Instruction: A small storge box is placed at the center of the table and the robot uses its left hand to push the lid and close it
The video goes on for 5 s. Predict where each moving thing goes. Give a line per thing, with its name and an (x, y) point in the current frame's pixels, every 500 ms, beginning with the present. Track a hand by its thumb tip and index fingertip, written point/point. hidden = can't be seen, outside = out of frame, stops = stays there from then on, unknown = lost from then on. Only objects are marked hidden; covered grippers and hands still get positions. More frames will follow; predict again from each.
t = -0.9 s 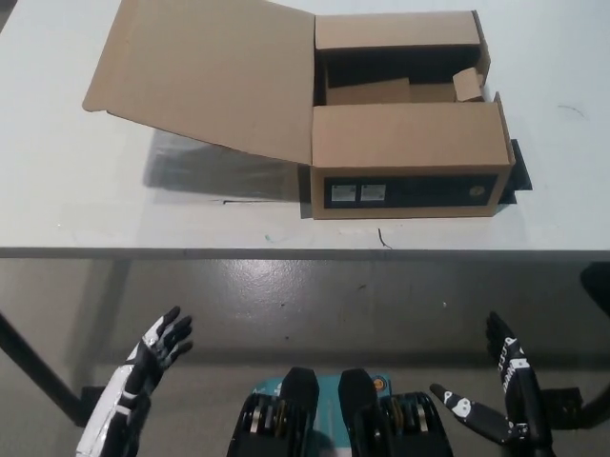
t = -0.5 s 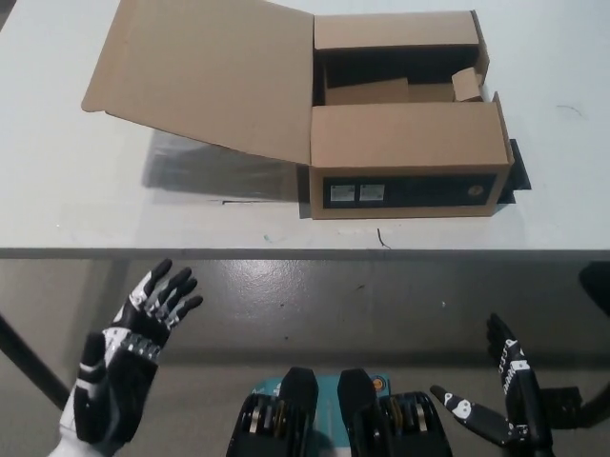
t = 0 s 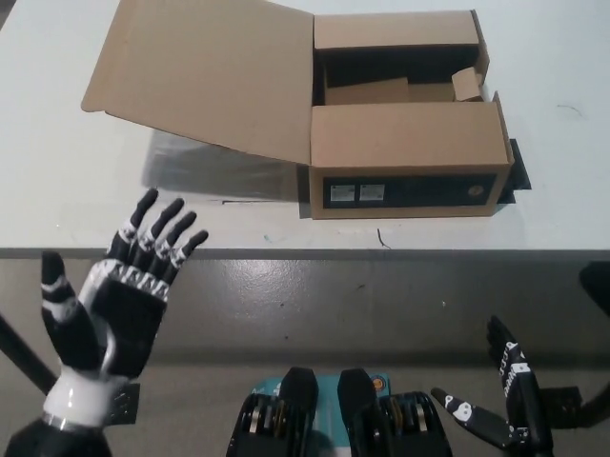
brown cardboard box lid: (210, 72) (210, 72) (210, 72) (210, 72) (210, 72) (227, 49) (321, 43) (383, 71) (420, 85) (421, 76) (420, 78)
left robot hand: (51, 253)/(154, 189) (42, 190)/(144, 156) (70, 185)/(164, 164) (97, 120)/(181, 118) (131, 125)/(206, 128) (136, 48)/(212, 54) (189, 0)/(270, 0) (295, 20)/(347, 39) (360, 30)/(395, 59) (330, 27)/(391, 31) (234, 189)/(312, 148)
right robot hand: (433, 389)/(494, 317) (434, 389)/(497, 318) (437, 386)/(502, 315) (437, 386)/(503, 313) (437, 382)/(502, 310) (435, 380)/(499, 308) (432, 380)/(495, 305) (431, 378)/(492, 300) (429, 376)/(489, 296) (428, 379)/(489, 299) (429, 380)/(489, 302)

